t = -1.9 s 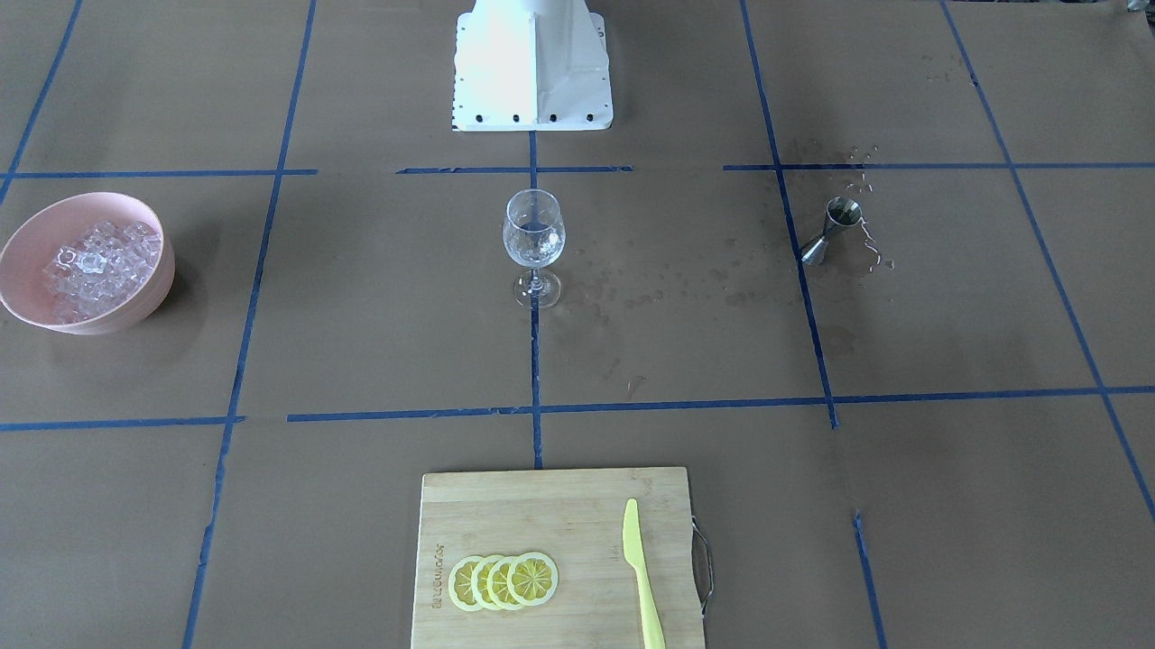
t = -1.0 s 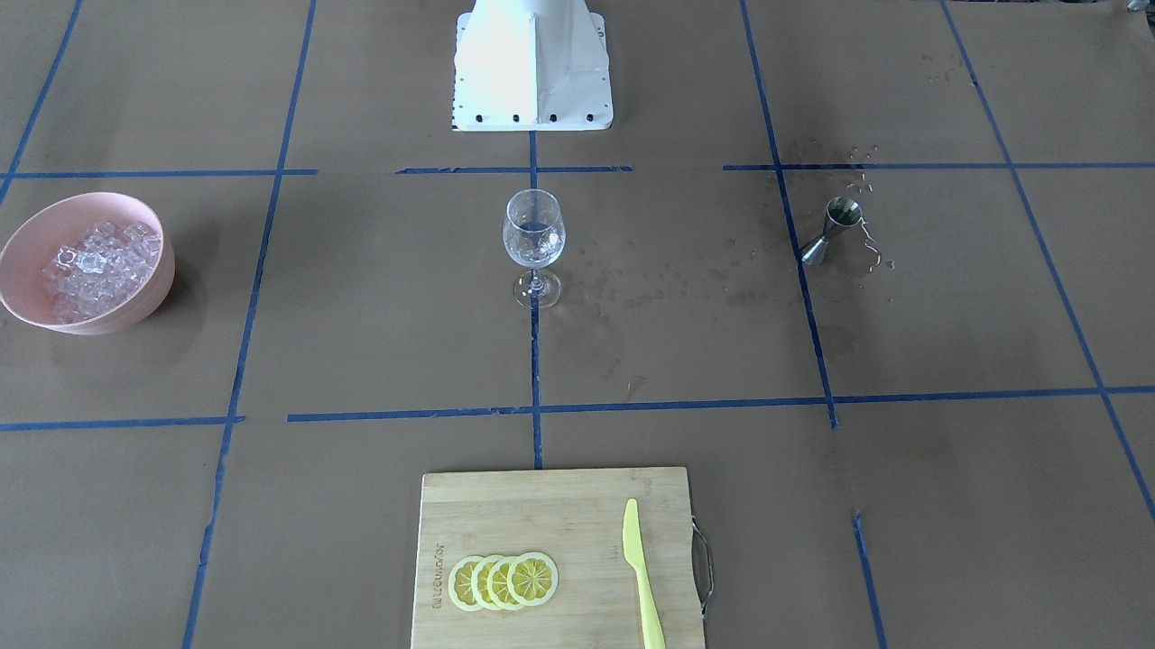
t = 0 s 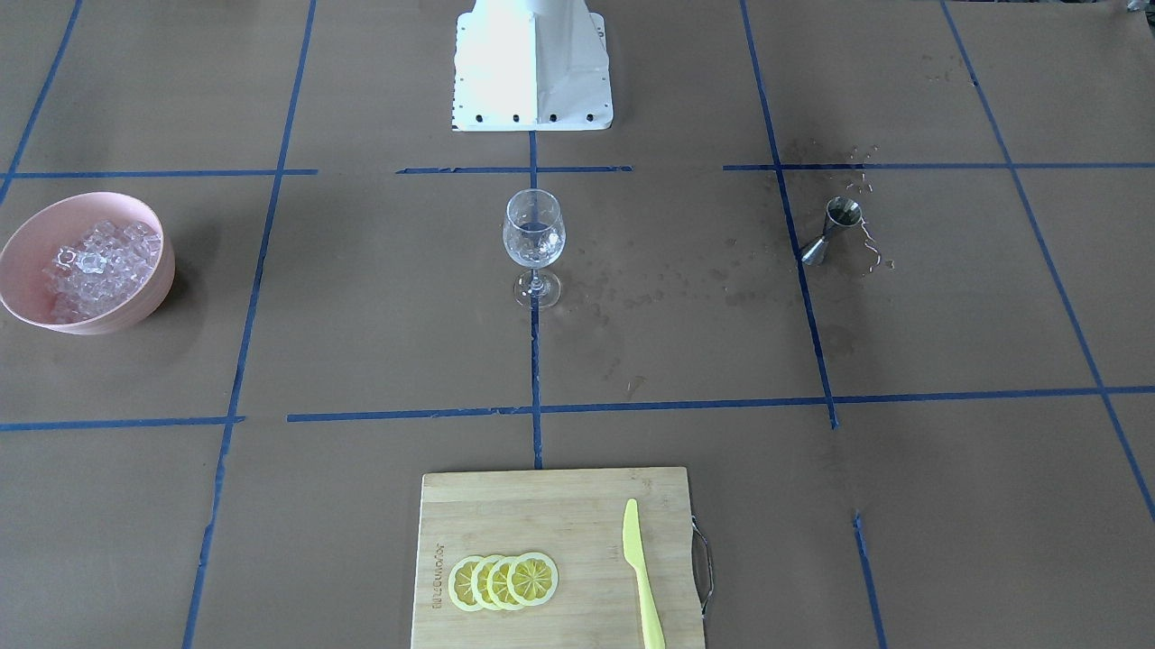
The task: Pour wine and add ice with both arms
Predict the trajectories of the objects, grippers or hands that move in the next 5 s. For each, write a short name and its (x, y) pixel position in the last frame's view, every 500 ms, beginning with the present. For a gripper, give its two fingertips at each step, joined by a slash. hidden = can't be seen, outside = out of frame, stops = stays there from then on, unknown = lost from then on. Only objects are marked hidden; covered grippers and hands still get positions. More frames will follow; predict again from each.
robot's left gripper: outside outside outside/(1137, 163) (1106, 223)/(1032, 187) (993, 242)/(925, 215) (943, 234)/(877, 213) (910, 218)/(846, 201) (876, 223)/(814, 210) (866, 237)/(806, 225) (864, 243)/(809, 234) (844, 246)/(806, 239)

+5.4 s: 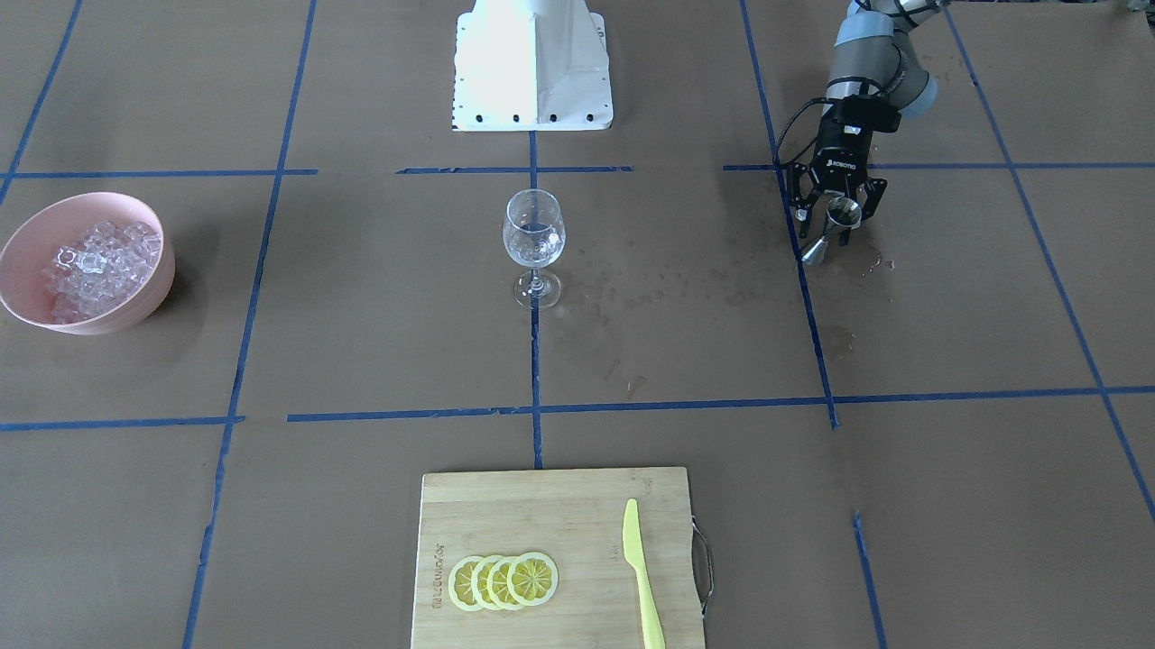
steel jigger: (830, 233) (829, 230) (829, 228) (816, 222) (794, 212) (769, 203) (711, 217) (655, 209) (624, 203) (611, 206) (601, 210)
robot's left gripper: (841, 245)/(804, 238) (833, 245)/(811, 241) (828, 244)/(814, 242) (828, 242)/(815, 239) (812, 229)/(798, 225) (774, 221)/(760, 217) (724, 238)/(709, 234) (660, 237)/(644, 233) (614, 212)/(598, 207) (608, 222)/(592, 217) (618, 240)/(603, 237)

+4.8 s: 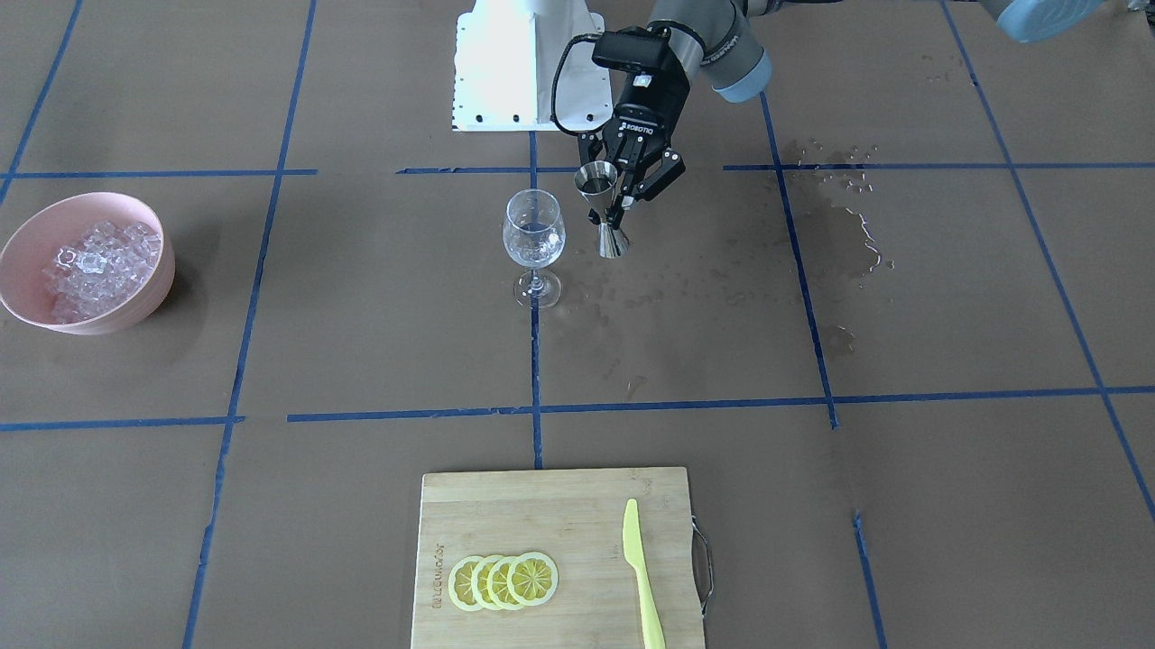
steel jigger: (603, 207) (599, 214) (596, 216) (594, 216) (590, 214) (589, 211) (589, 208) (591, 203) (599, 185) (607, 167) (619, 153)
robot's left gripper: (613, 236)/(598, 232) (614, 236)/(600, 236) (601, 232)/(590, 233) (603, 232)/(594, 235) (598, 227)/(592, 232) (597, 225)/(592, 231) (601, 222)/(599, 229) (595, 217)/(595, 225) (589, 210)/(589, 218) (588, 187)/(585, 196) (628, 162)/(618, 171)

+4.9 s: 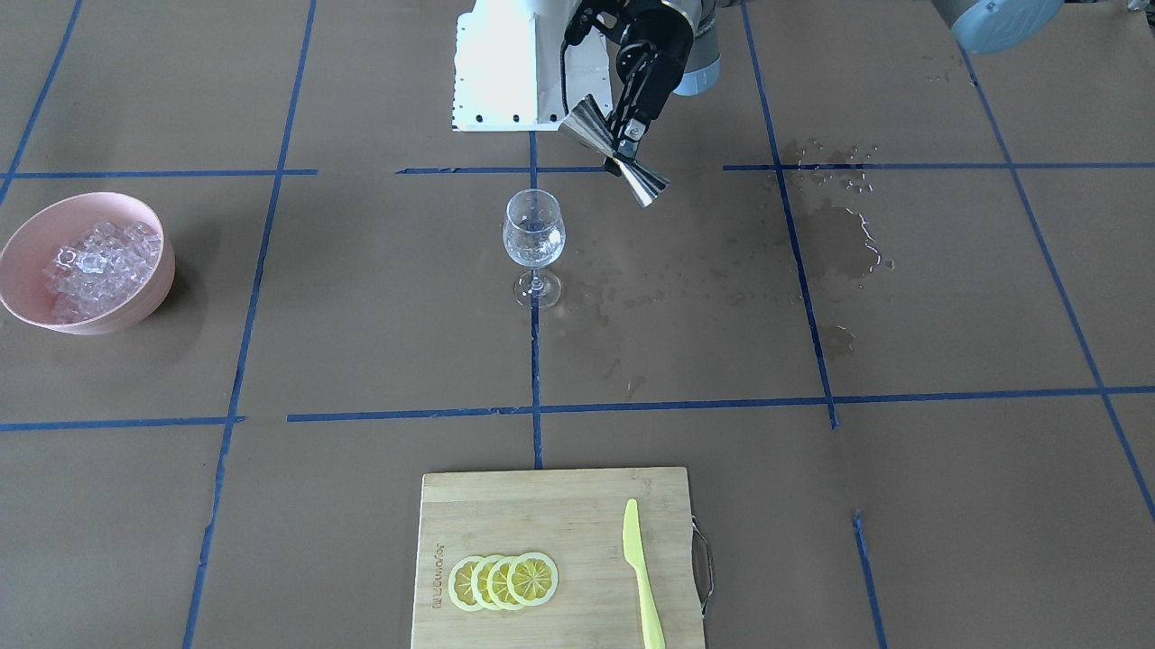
steel jigger: (614, 151) (663, 163) (722, 173) (800, 177) (836, 170) (855, 179) (855, 196) (855, 213) (850, 222) (841, 226) (835, 229)
robot's left gripper: (621, 162)/(613, 171) (665, 169)/(655, 177) (728, 185)/(716, 192) (806, 188)/(793, 193) (852, 179)/(836, 178) (859, 199)/(845, 193) (867, 222)/(853, 216) (847, 233)/(835, 227) (850, 240)/(837, 234) (839, 243)/(826, 237) (833, 245)/(820, 239)

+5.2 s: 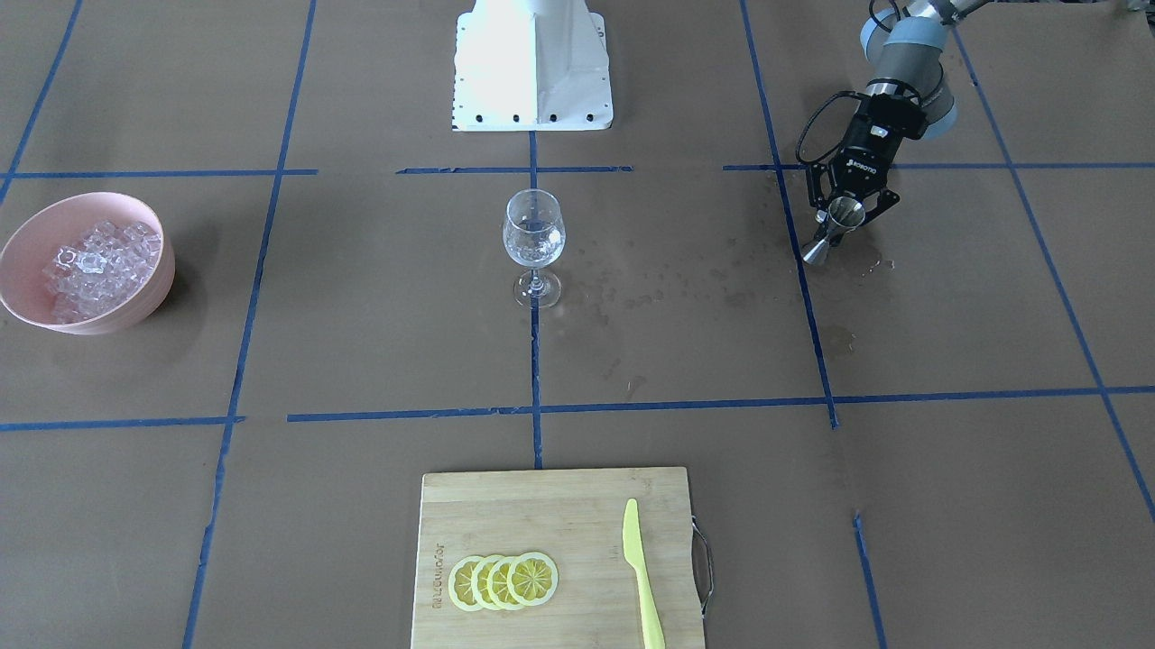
robot's left gripper: (832, 246)/(819, 240) (830, 247)/(817, 242) (830, 248)/(817, 242) (829, 247)/(816, 242) (829, 248)/(816, 242) (829, 247)/(816, 242) (836, 249)/(810, 238) (861, 242)/(803, 219) (875, 230)/(813, 206) (934, 251)/(860, 227) (1047, 342)/(956, 320)

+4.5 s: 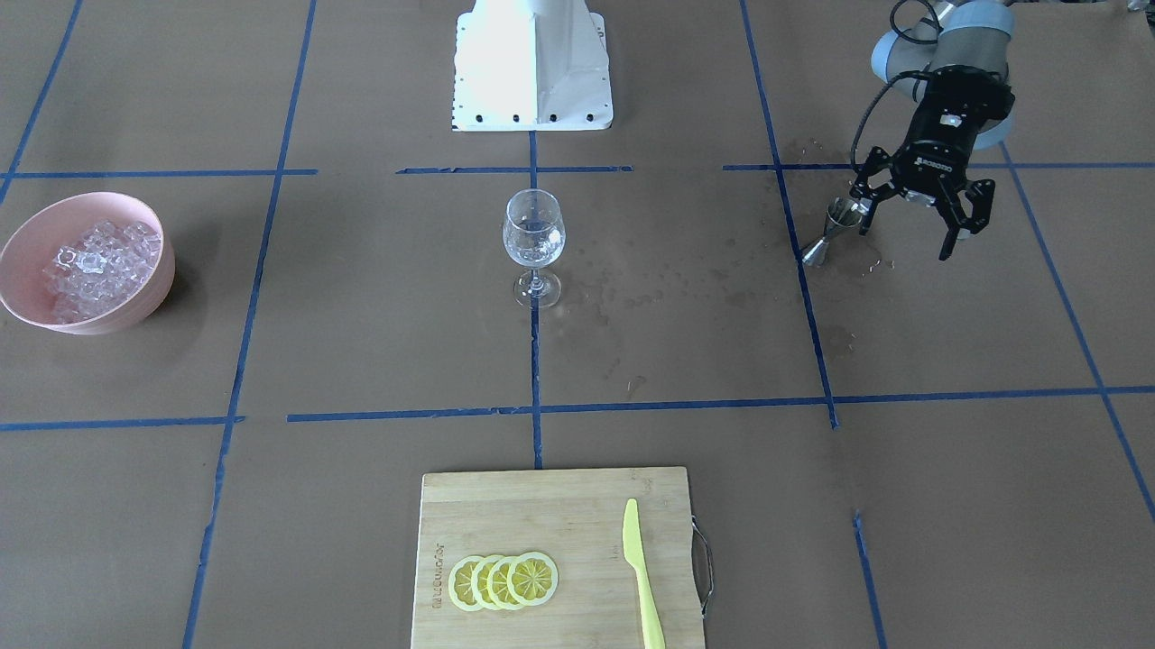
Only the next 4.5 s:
robot's left gripper: (940, 255)/(865, 231) (1055, 347)/(964, 324) outside/(1104, 347) outside outside outside stops
robot's right gripper: outside outside outside outside outside outside outside (36, 216)/outside (72, 248)/(6, 259) (90, 250)/(37, 261)

